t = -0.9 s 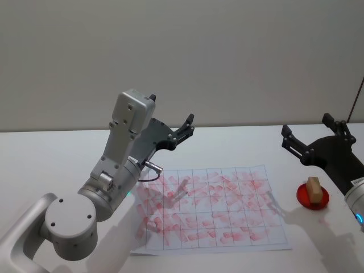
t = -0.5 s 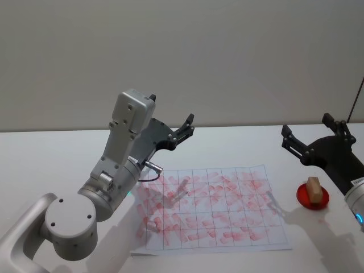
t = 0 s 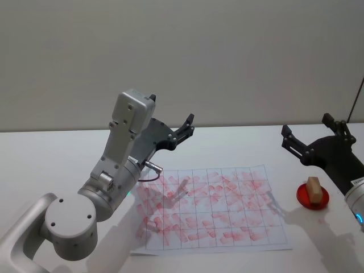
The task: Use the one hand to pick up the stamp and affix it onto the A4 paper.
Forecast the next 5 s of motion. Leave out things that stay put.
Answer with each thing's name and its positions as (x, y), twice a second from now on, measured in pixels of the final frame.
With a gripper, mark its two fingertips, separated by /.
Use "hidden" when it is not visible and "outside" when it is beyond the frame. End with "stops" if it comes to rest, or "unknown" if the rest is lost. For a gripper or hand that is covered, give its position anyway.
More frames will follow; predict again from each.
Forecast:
wooden stamp: (314, 190) (314, 190) (314, 190) (314, 190) (314, 190) (314, 190) (315, 190) (317, 190) (315, 181) (297, 161) (273, 166)
robot's right gripper: (284, 130)/(322, 119) (284, 134)/(323, 122) (295, 149)/(336, 142) (303, 161)/(343, 157) (299, 178)/(337, 175) (300, 188)/(338, 185) (303, 191)/(332, 188) (311, 191)/(323, 190) (312, 186)/(321, 185) (295, 162)/(303, 160) (264, 160)/(271, 158)

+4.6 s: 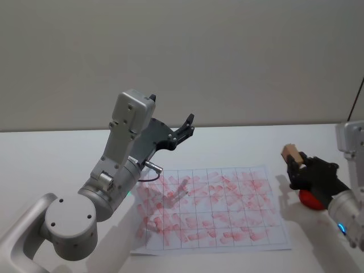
wooden stamp: (292, 156) (268, 168) (244, 180) (242, 184) (244, 178) (263, 165) (284, 156) (296, 171) (309, 186) (311, 189) (311, 189)
robot's right gripper: (290, 160)/(298, 158) (258, 163)/(265, 161) (243, 183)/(249, 181) (241, 191)/(247, 188) (243, 185)/(249, 182) (253, 157)/(260, 154) (283, 162)/(291, 160) (302, 181)/(310, 179) (308, 192)/(316, 190) (301, 197)/(322, 193) (295, 201)/(329, 194)

